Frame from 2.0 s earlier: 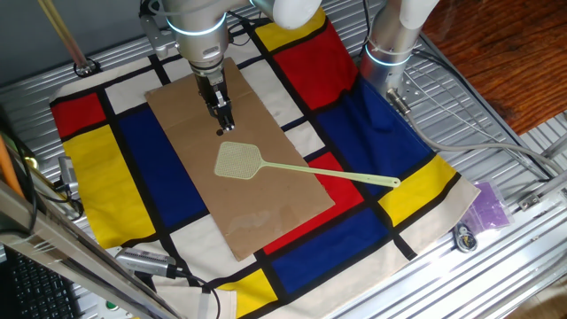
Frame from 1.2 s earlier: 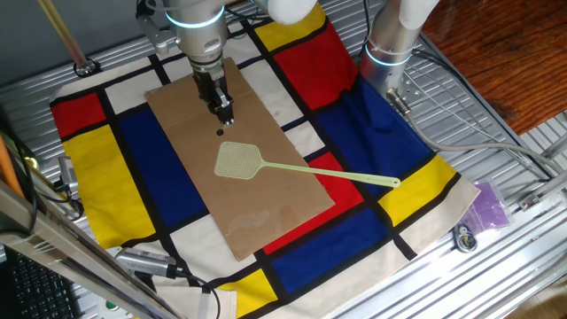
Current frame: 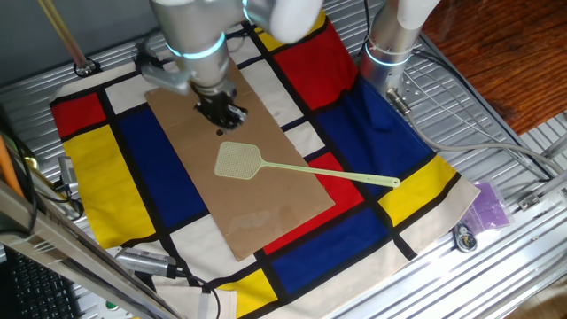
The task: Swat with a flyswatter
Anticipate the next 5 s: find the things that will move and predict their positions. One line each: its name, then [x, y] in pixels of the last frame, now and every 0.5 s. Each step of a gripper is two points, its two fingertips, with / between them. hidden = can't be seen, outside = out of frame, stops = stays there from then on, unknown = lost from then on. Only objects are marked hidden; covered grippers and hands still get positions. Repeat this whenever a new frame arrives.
gripper: [230, 132]/[230, 132] [236, 134]/[236, 134] [236, 134]/[236, 134] [236, 134]/[236, 134] [236, 134]/[236, 134] [236, 134]/[236, 134] [242, 137]/[242, 137] [277, 145]/[271, 149] [288, 151]/[282, 156] stops

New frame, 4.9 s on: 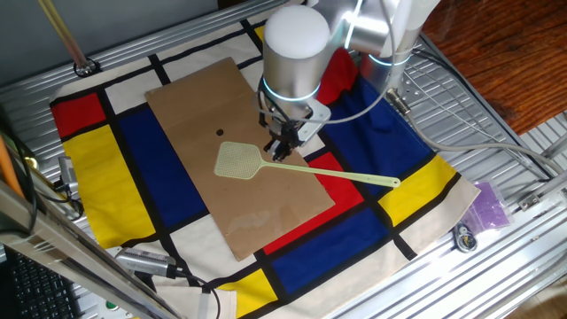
gripper: [288, 152]/[283, 157] [288, 152]/[284, 158] [288, 152]/[285, 158] [307, 149]/[300, 161] [310, 155]/[303, 167] [310, 157]/[304, 168] [310, 156]/[304, 168] [309, 156]/[304, 168] [315, 162]/[310, 175] [319, 164]/[314, 177] [321, 165]/[317, 177]

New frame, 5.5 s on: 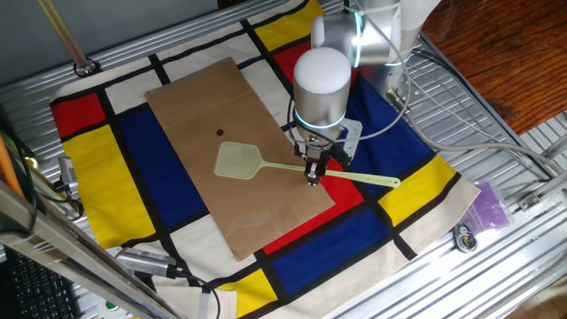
pale green flyswatter: [288, 167] [288, 167] [288, 167] [288, 167] [289, 163] [291, 158] [288, 154] [281, 150] [274, 152] [272, 156] [272, 160]
gripper: [320, 168]/[317, 180] [323, 166]/[319, 179] [324, 166]/[320, 179] [324, 167]/[320, 179] [323, 170]/[320, 178] [323, 171]/[321, 174] [320, 168]/[319, 171] [311, 169]/[309, 172] [304, 168]/[303, 170] [301, 171]/[299, 174] [300, 175]/[298, 177]

